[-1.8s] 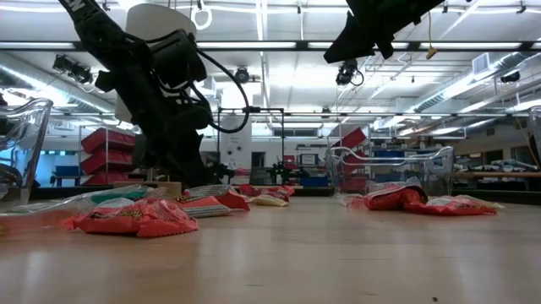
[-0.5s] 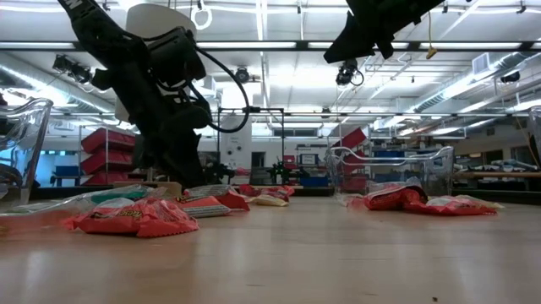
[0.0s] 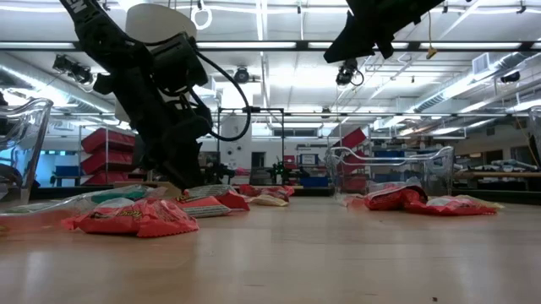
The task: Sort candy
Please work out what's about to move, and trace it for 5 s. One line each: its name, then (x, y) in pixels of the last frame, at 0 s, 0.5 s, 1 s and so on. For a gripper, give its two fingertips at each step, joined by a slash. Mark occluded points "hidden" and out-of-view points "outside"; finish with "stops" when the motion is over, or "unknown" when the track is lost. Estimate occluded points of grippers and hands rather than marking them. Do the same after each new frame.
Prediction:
pink candy in clear wrapper: (161, 195) (161, 195) (161, 195) (161, 195) (161, 195) (161, 195) (161, 195) (161, 195) (161, 195) (162, 194) (159, 153)
robot's left gripper: (195, 197)/(202, 195) (195, 201)/(202, 199) (196, 207)/(202, 206) (201, 207)/(201, 207) (209, 192)/(210, 192) (212, 190)/(214, 189) (203, 196)/(211, 192) (201, 201)/(209, 197) (200, 207)/(208, 205) (203, 207)/(203, 206) (212, 184)/(212, 184)

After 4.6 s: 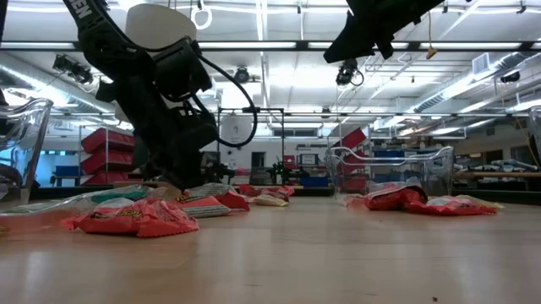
pink candy in clear wrapper: (162, 194) (158, 143) (154, 92) (93, 27) hidden hidden hidden hidden hidden hidden hidden
robot's left gripper: (205, 204)/(205, 204) (213, 178)/(213, 178) (221, 121)/(221, 121) outside outside outside outside (19, 69)/outside (128, 40)/(117, 25) (146, 39)/(136, 28) (170, 84)/(164, 82)
robot's right gripper: (324, 59)/(326, 60) (324, 59)/(326, 61) (324, 59)/(326, 61) (324, 59)/(326, 61) (324, 59)/(326, 60) (324, 59)/(326, 60) (324, 59)/(326, 60) (321, 54)/(322, 56) (303, 37)/(304, 40) (274, 70)/(276, 72) (248, 68)/(250, 70)

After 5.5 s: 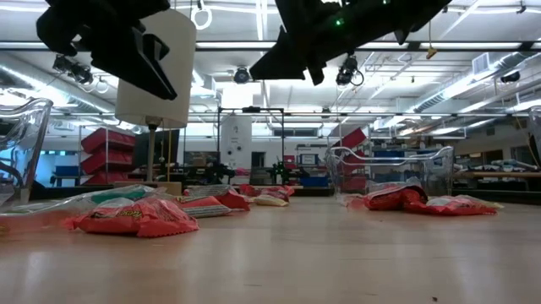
robot's left gripper: (173, 98)/(166, 97) (162, 106)/(152, 104) (148, 106)/(135, 100) (138, 109)/(127, 101) (129, 118)/(118, 112) (157, 107)/(150, 103) (162, 105)/(157, 101) (163, 105)/(158, 101) (141, 118)/(134, 114) stops
robot's right gripper: (251, 75)/(253, 77) (235, 89)/(236, 91) (197, 109)/(199, 111) (157, 96)/(163, 101) (155, 97)/(167, 107) (157, 102)/(171, 113) (154, 95)/(168, 102) (136, 129)/(152, 132) (140, 151)/(155, 157) (154, 179)/(169, 181) (156, 183)/(168, 181)

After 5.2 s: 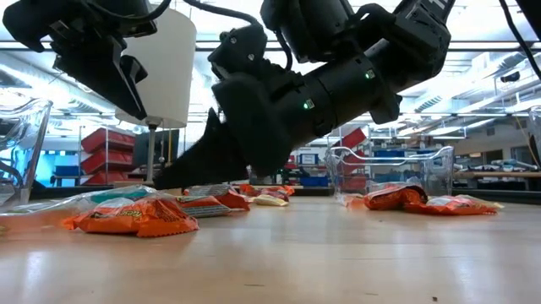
robot's left gripper: (143, 118)/(136, 114) (143, 118)/(136, 114) (123, 119)/(112, 112) (134, 106)/(126, 95) (120, 135)/(115, 124) (123, 138)/(111, 128) (168, 82)/(158, 66) (180, 33)/(171, 13) (144, 56)/(139, 47) (126, 43)/(119, 33) (124, 45)/(118, 34)
robot's right gripper: (161, 187)/(174, 184) (160, 158)/(171, 158) (141, 133)/(152, 134) (245, 126)/(246, 123) (305, 64)/(304, 71) (311, 64)/(310, 72) (306, 60)/(307, 67) (260, 83)/(265, 89) (178, 118)/(187, 125) (111, 126)/(125, 134) (106, 148)/(122, 152)

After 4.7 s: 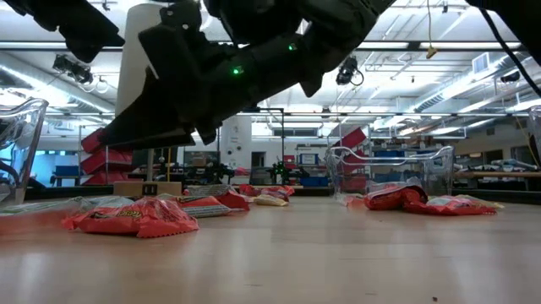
green candy in clear wrapper: (108, 204) (108, 204) (107, 205) (107, 205) (106, 204) (118, 170) (152, 104) (190, 61) (187, 50) (183, 40) (180, 30)
robot's left gripper: (124, 45)/(118, 34) (124, 45)/(117, 34) (124, 45)/(118, 35) (124, 45)/(118, 35) (125, 46)/(119, 35) (125, 45)/(119, 35) (123, 40)/(112, 25) (157, 51)/(152, 37) (170, 37)/(167, 23) (171, 31)/(168, 17) (176, 37)/(174, 24)
robot's right gripper: (102, 137)/(117, 143) (111, 153)/(128, 156) (113, 176)/(130, 173) (116, 206)/(131, 200) (122, 205)/(123, 204) (129, 173)/(129, 173) (165, 94)/(165, 94) (212, 52)/(212, 52) (202, 21)/(202, 21) stops

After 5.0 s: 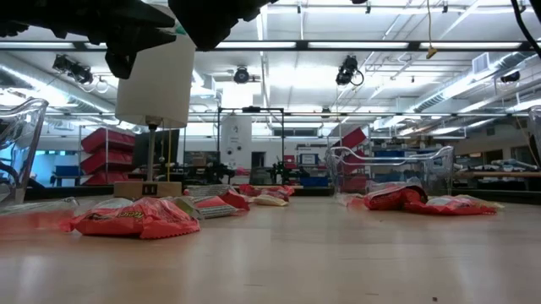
robot's left gripper: (176, 37)/(174, 24) (181, 38)/(181, 30) (183, 28)/(183, 28) (149, 10)/(149, 10) outside outside outside outside outside outside (147, 51)/(141, 46)
robot's right gripper: (199, 19)/(199, 19) (196, 20)/(196, 20) (202, 19)/(205, 17) (237, 23)/(244, 17) (291, 9)/(297, 10) (298, 17)/(303, 19) (298, 17)/(303, 19) (295, 15)/(300, 17) (280, 4)/(284, 8) (280, 6)/(283, 10) (276, 14)/(279, 18)

